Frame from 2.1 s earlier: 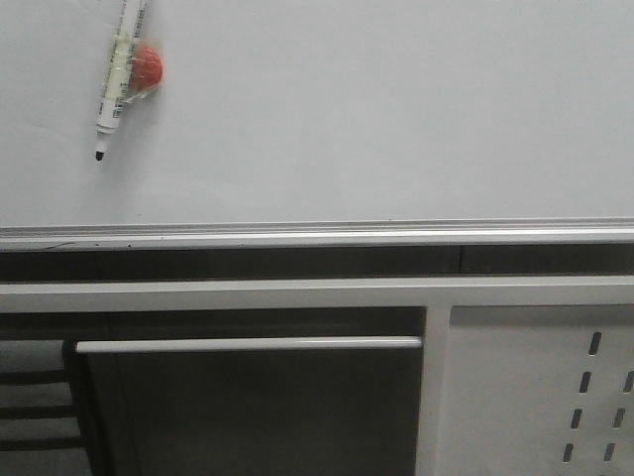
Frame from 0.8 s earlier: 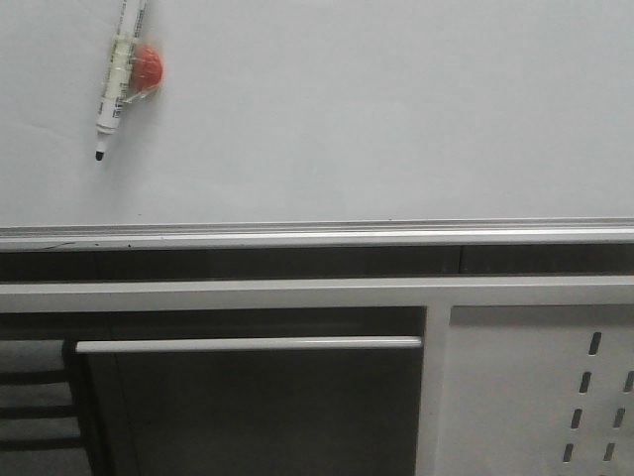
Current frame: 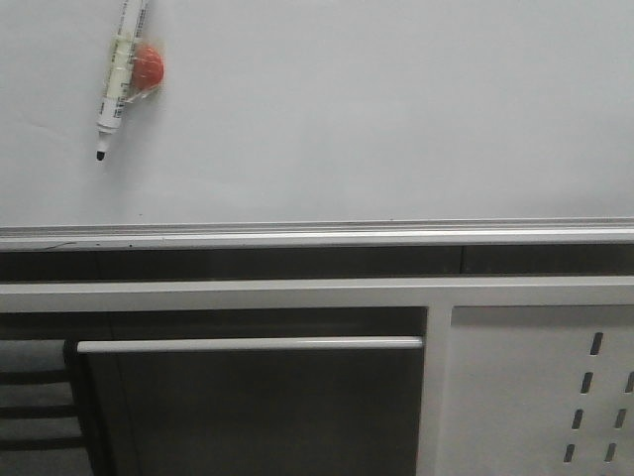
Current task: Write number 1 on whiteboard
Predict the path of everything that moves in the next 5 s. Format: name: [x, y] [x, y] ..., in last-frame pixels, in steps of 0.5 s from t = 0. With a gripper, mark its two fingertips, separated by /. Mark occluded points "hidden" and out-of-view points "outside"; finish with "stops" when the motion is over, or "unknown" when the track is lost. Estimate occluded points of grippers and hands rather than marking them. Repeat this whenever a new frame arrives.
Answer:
white marker with red magnet: [123, 67] [123, 67] [123, 67] [123, 67] [123, 67] [126, 67] [135, 67] [168, 79] [238, 135] [296, 155] [308, 157]
robot's left gripper: outside outside outside outside [27, 57]/[64, 60] [106, 32]/[144, 41] [139, 53]/[152, 57] [182, 56]/[192, 59] [241, 152]/[246, 157] [297, 178]/[302, 185] [300, 176]/[305, 183]

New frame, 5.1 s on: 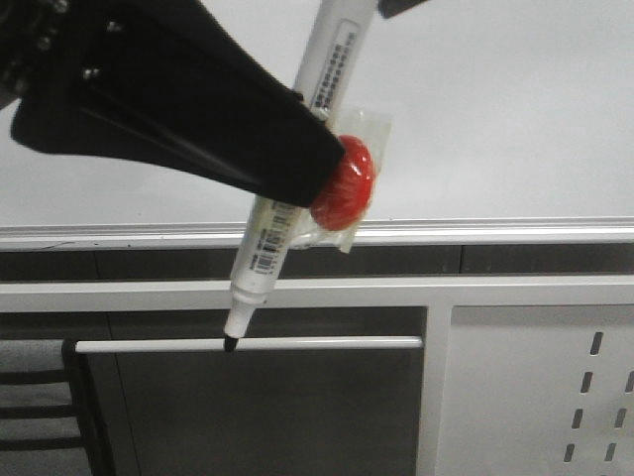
white marker with red magnet: [308, 157] [307, 160] [368, 98] [393, 44] [369, 27] [351, 13] [343, 8] [333, 6] [330, 6] [329, 6] [332, 24]
robot's left gripper: [300, 175]/[305, 182] [301, 168]/[308, 175] outside outside outside stops

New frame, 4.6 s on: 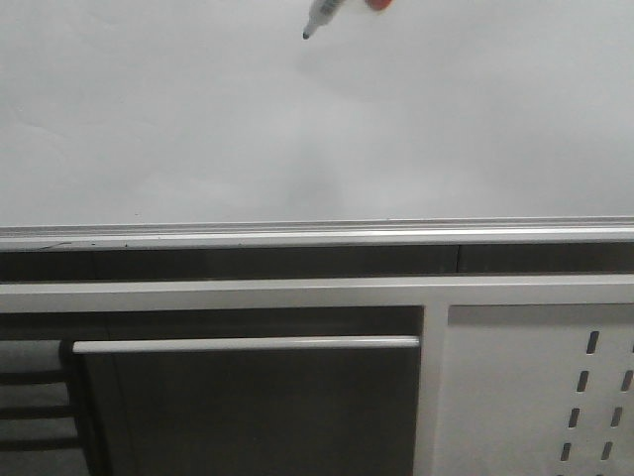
white marker with red magnet: [329, 6] [332, 28] [336, 51] [340, 95] [320, 78] [280, 9] [268, 12] [248, 28] [225, 28] [207, 26] [191, 24]
robot's left gripper: outside outside outside outside outside outside outside outside [183, 2]/outside [201, 24]/[204, 15] [204, 17]/[204, 11]
robot's right gripper: outside outside outside outside [411, 45]/[422, 33] outside outside outside outside stops

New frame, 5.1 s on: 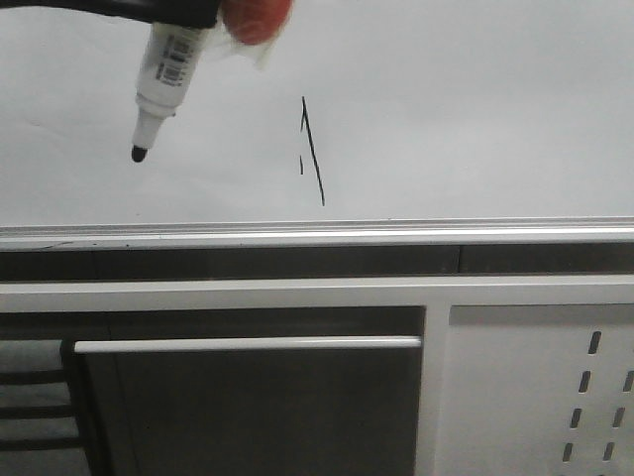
white marker with red magnet: [188, 24] [124, 22] [60, 21] [19, 21] [16, 23] [24, 21] [40, 32] [55, 52] [49, 56] stops
robot's left gripper: [204, 16]/[204, 10] [204, 19]/[202, 17] outside outside outside outside [55, 23]/[68, 24] [53, 58]/[102, 61] [25, 5]/[80, 6] outside outside

